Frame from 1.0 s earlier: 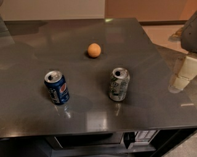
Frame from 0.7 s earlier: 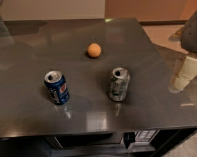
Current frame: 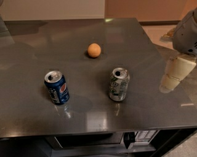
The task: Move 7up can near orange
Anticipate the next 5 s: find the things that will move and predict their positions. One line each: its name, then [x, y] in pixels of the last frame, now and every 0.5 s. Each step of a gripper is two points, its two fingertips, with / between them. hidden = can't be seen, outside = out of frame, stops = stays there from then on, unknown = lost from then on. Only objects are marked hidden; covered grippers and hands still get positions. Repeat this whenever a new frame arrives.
green and silver 7up can: [119, 85] [119, 85] [119, 85] [119, 85] [118, 82] [117, 77] [117, 72] [110, 60] [103, 49] [101, 47] [100, 48]
robot gripper: [164, 90]/[161, 39] [147, 94]/[144, 46] [136, 97]/[132, 51] [127, 100]/[123, 56] [122, 95]/[118, 58] [118, 85]/[116, 58] [115, 76]/[113, 59] [108, 64]/[107, 50] [101, 52]/[100, 40] [98, 49]/[99, 38] [97, 50]/[98, 39]

